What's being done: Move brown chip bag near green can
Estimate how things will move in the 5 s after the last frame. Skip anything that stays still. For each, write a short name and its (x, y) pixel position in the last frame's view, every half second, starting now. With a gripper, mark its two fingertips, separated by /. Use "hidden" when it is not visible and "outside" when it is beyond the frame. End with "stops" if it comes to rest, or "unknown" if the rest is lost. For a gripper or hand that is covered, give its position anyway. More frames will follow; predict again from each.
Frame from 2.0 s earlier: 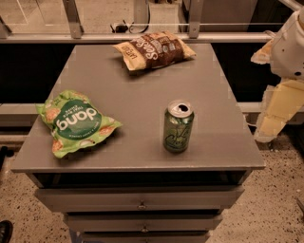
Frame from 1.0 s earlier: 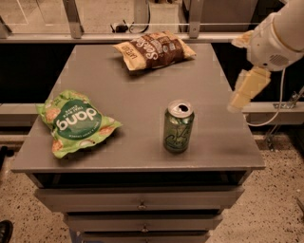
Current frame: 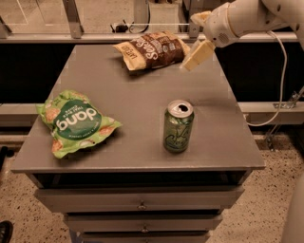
brown chip bag: (154, 51) (154, 51) (154, 51) (155, 50) (158, 48) stops
robot gripper: (183, 69)/(192, 18) (160, 65)/(174, 19) (139, 71)/(158, 29) (131, 78)/(152, 39) (130, 77)/(151, 42) (138, 67)/(154, 37) (148, 53)/(159, 33) (152, 53)/(162, 34) (151, 54)/(161, 34) (149, 55)/(160, 33) (149, 59)/(161, 34)

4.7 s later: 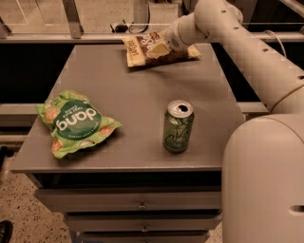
brown chip bag: (160, 49) (160, 49) (160, 49) (161, 47) (162, 45) (161, 44) (157, 42) (161, 40) (175, 37) (171, 41) (170, 47)
robot gripper: (149, 55)/(160, 33) (149, 60)/(162, 35) (150, 65)/(164, 36) (153, 61)/(165, 38) (158, 54)/(163, 42) (160, 48)/(163, 43) (160, 42)/(163, 38) (165, 37)/(168, 33) (179, 32)/(182, 28) (175, 36)/(179, 32) (175, 42)/(179, 38)

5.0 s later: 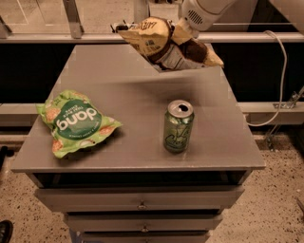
brown chip bag: (170, 47) (180, 61) (184, 77) (186, 92) (187, 99) (187, 103) (189, 101) (192, 97) (191, 99) (191, 101) (190, 102)
robot gripper: (175, 42)/(179, 38) (183, 54)/(188, 49) (187, 71)/(191, 66) (189, 87)/(193, 81) (191, 94)/(195, 89) (185, 102)/(193, 91) (185, 100)/(192, 90) (188, 96)/(192, 89) (182, 93)/(197, 80) (177, 88)/(204, 66) (176, 78)/(209, 50)

